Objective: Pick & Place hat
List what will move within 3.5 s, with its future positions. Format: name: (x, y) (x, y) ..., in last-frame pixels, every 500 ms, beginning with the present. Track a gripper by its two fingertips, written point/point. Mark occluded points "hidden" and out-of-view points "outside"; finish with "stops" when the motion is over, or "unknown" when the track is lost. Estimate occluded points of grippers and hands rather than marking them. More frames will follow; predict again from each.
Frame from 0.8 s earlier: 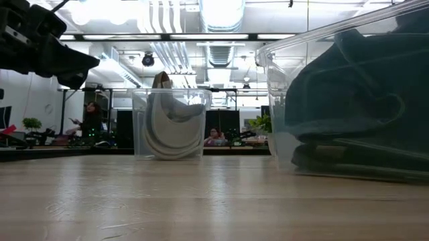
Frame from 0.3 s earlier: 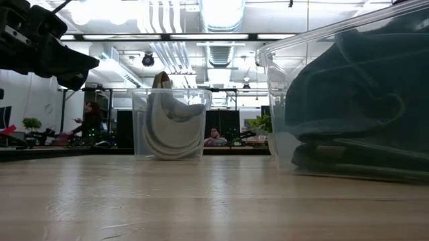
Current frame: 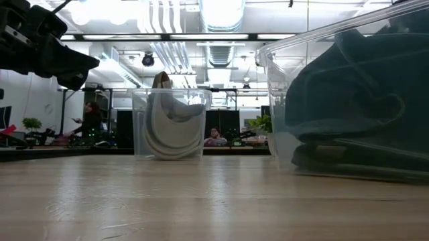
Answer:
robot's right gripper: (324, 46)/(324, 46) (321, 69)/(321, 69) stops

